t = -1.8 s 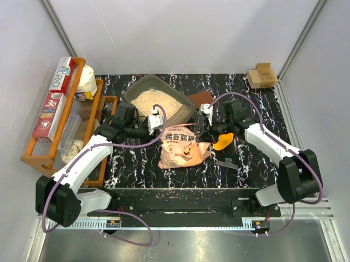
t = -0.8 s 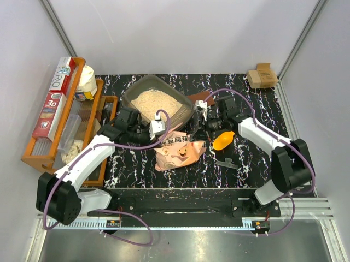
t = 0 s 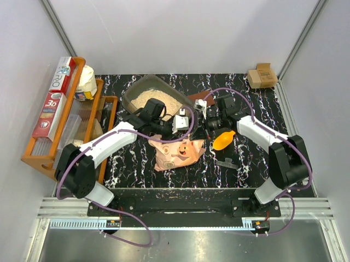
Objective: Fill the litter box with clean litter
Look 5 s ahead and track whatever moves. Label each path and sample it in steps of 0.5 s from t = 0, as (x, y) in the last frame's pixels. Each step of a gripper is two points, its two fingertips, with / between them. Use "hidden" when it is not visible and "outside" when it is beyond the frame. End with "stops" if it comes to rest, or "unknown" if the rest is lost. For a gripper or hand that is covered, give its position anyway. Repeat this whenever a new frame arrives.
robot's left gripper: (183, 138)/(183, 140) (183, 141)/(183, 141) (184, 142)/(184, 142) (182, 141)/(182, 141) (186, 140)/(186, 141) (187, 141)/(187, 141) (189, 138)/(190, 141) (197, 139)/(197, 139) stops
robot's right gripper: (190, 139)/(190, 139) (195, 137)/(196, 127) (190, 143)/(189, 133) (186, 139)/(186, 139) (186, 137)/(186, 136) (194, 137)/(194, 133) (195, 137)/(195, 137) (201, 136)/(203, 132) (225, 154)/(229, 148) (229, 164)/(233, 160) (229, 162)/(232, 158)

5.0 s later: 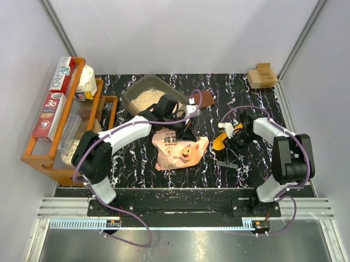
black bag clip: (227, 164) (225, 164) (218, 155) (211, 147) (208, 144) (207, 144) (206, 144) (206, 144) (205, 144) (207, 144) (211, 142)
robot's right gripper: (228, 162)/(232, 158) (228, 161)/(228, 161) (227, 151)/(227, 151) (216, 145)/(216, 145) (213, 142)/(213, 142) (212, 143)/(212, 143) (211, 144)/(211, 144) (210, 147)/(213, 141) (208, 143)/(209, 142) (211, 139)/(211, 139) (217, 136)/(217, 136)

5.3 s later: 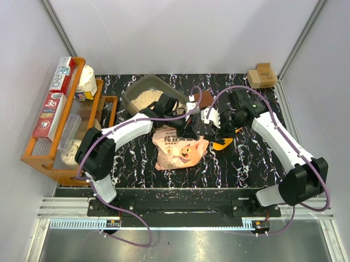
black bag clip: (214, 140) (211, 138) (207, 138) (210, 135) (216, 131) (217, 135) (215, 139) (214, 139) (215, 138) (215, 138) (214, 140)
robot's left gripper: (198, 138)/(198, 138) (198, 137)/(198, 139) (181, 139)/(182, 143) (179, 140)/(180, 142) (194, 137)/(194, 141) (199, 142)/(200, 142) (199, 141)/(199, 141) stops
robot's right gripper: (216, 136)/(216, 136) (213, 135)/(213, 135) (208, 135)/(208, 135) (208, 137)/(208, 137) (223, 122)/(223, 122) (221, 133)/(221, 133) (217, 135)/(217, 135) (215, 138)/(215, 138) (218, 133)/(218, 133) (216, 135)/(216, 135) (216, 138)/(216, 138)

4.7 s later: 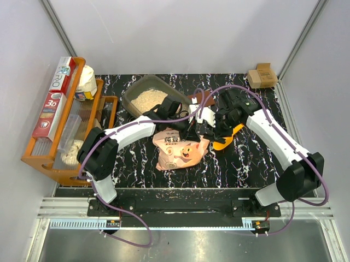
black bag clip: (214, 139) (213, 141) (210, 141) (206, 141) (202, 142) (200, 142) (200, 142) (200, 142) (200, 142) (197, 142) (194, 142)
robot's left gripper: (201, 140)/(201, 141) (196, 137)/(197, 141) (187, 141)/(189, 145) (183, 139)/(184, 144) (178, 138)/(181, 142) (165, 130)/(176, 139) (134, 93)/(154, 100) (123, 81)/(145, 89) stops
robot's right gripper: (216, 136)/(216, 136) (215, 138)/(215, 138) (211, 137)/(211, 137) (207, 138)/(207, 138) (203, 139)/(203, 139) (201, 138)/(201, 138) (200, 139)/(200, 139) (200, 139)/(200, 139) (200, 139)/(200, 139) (198, 137)/(198, 137) (195, 139)/(195, 139)

